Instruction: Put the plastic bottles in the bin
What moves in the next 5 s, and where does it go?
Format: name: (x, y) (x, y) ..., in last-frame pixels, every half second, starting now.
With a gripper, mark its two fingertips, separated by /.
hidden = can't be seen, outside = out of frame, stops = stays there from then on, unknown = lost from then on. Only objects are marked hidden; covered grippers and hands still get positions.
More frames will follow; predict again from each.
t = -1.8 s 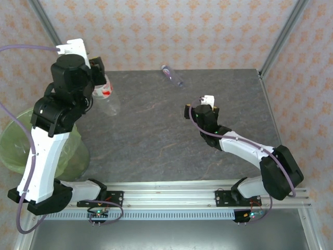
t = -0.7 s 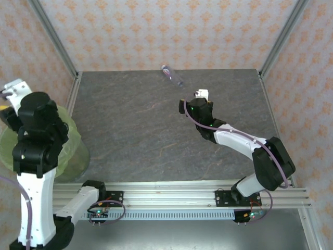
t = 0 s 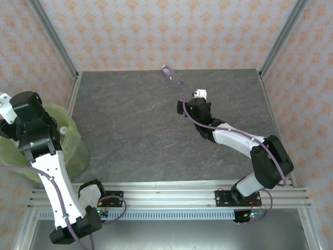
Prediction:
small clear bottle with purple label: (172, 76) (172, 76) (172, 76) (172, 76) (172, 76) (172, 76) (172, 76) (172, 76) (172, 77) (171, 82) (171, 98)
robot's left gripper: outside/(4, 118) outside outside (12, 109)/(34, 89) (57, 96)/(76, 82) (85, 90)/(102, 79) (87, 88)/(104, 78) (90, 90)/(107, 80) (92, 90)/(109, 81) (95, 90)/(113, 82) (94, 97)/(112, 89)
robot's right gripper: (183, 101)/(201, 102) (182, 101)/(201, 101) (182, 101)/(201, 102) (183, 95)/(200, 95) (179, 90)/(194, 84) (177, 84)/(190, 79) (175, 87)/(186, 83) (173, 86)/(182, 82) (174, 84)/(181, 81) (176, 87)/(182, 84) (173, 101)/(178, 97)

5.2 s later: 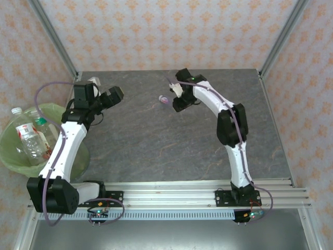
small clear bottle with purple label: (171, 104) (181, 117) (183, 112) (179, 106) (172, 104) (169, 102) (167, 102) (164, 103) (157, 103) (130, 102) (85, 104)
robot's left gripper: (104, 101)/(120, 92) (120, 104)/(134, 96) (138, 105)/(151, 96) (157, 101)/(169, 92) (165, 98)/(177, 92) (167, 95)/(176, 91) (168, 95)/(175, 92) (165, 96)/(172, 94) (154, 94)/(162, 92) (119, 91)/(131, 89) (69, 91)/(83, 87)
robot's right gripper: (177, 109)/(183, 106) (188, 126)/(194, 124) (188, 126)/(194, 125) (183, 120)/(188, 119) (176, 119)/(181, 118) (174, 117)/(178, 115) (173, 117)/(179, 115) (174, 115)/(184, 111) (192, 108)/(208, 110) (191, 107)/(207, 111) (187, 106)/(204, 109)

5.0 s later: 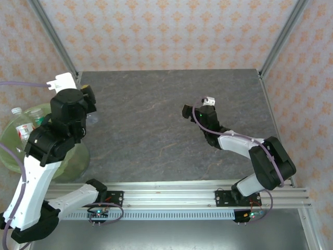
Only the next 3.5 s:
small clear bottle with purple label: (85, 104) hidden hidden hidden (51, 141) stops
robot's left gripper: (69, 91)/(84, 87) (21, 109)/(37, 102) (30, 118)/(55, 106) (50, 103)/(72, 89) (98, 92)/(120, 90) (93, 117)/(113, 115) (100, 117)/(119, 116) (96, 119)/(115, 115)
robot's right gripper: (187, 106)/(204, 109) (186, 106)/(203, 109) (186, 105)/(203, 108) (189, 104)/(206, 107) (203, 102)/(221, 107) (232, 107)/(249, 116) (232, 116)/(250, 123) (228, 117)/(246, 122)

